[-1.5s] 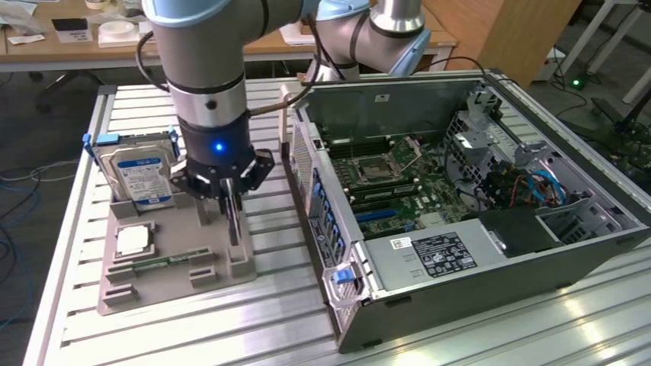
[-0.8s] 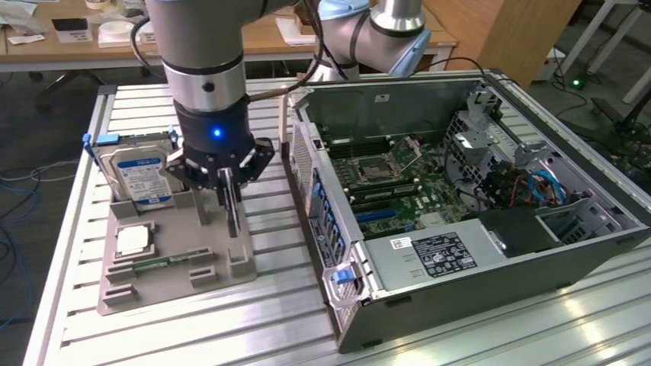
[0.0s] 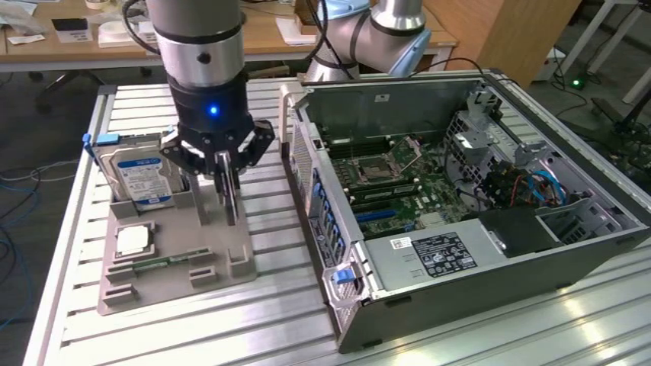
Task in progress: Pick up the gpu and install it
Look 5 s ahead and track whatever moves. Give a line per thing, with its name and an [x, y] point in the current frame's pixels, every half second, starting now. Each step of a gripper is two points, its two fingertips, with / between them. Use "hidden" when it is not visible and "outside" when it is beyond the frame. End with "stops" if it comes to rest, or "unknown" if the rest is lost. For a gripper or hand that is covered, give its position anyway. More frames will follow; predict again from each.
graphics card: [226, 185] [225, 176] [224, 168] [223, 159] [222, 149] [220, 139] [218, 128] [217, 118] [217, 110] [222, 108] [228, 105]
gripper: [234, 187]/[220, 189] [233, 179]/[219, 182] [232, 171]/[217, 173] [231, 162]/[216, 164] [230, 153]/[214, 155] [228, 144]/[213, 145] [227, 134]/[211, 136] [226, 125]/[210, 127] [225, 116]/[208, 118] stops

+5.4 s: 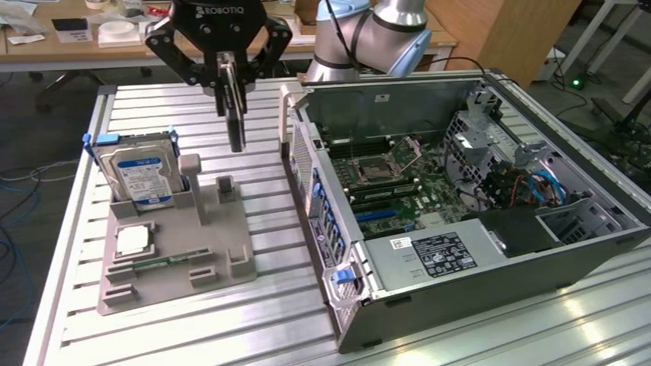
graphics card: [232, 103] [242, 101] [252, 101] [265, 99] [278, 98] [293, 97] [309, 96] [321, 95] [330, 94] [337, 94] [343, 93]
gripper: [239, 111]/[223, 113] [246, 111]/[230, 113] [256, 110]/[240, 112] [266, 109]/[251, 111] [280, 108]/[265, 110] [295, 107]/[279, 108] [309, 105]/[294, 107] [322, 104]/[308, 106] [330, 104]/[316, 105] [340, 103]/[326, 105] [345, 103]/[331, 104]

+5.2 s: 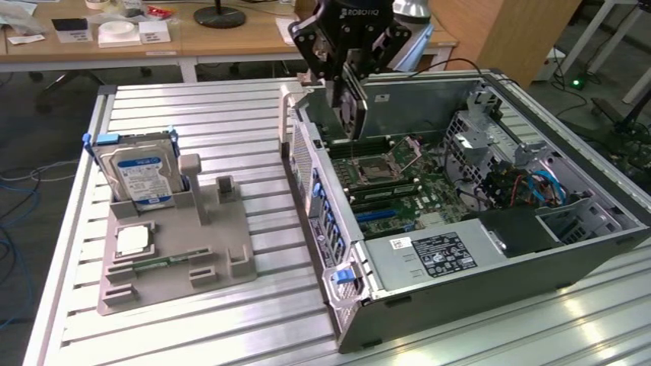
graphics card: [346, 93] [353, 92] [361, 91] [368, 91] [380, 90] [406, 88] [427, 87] [438, 86] [450, 86] [457, 85] [460, 84]
gripper: [346, 103]/[332, 104] [352, 103]/[338, 104] [360, 103]/[346, 104] [368, 102]/[355, 103] [375, 102]/[362, 103] [395, 100]/[382, 101] [424, 98]/[412, 99] [435, 97]/[424, 98] [447, 97]/[436, 97] [457, 96]/[446, 97] [458, 96]/[447, 97]

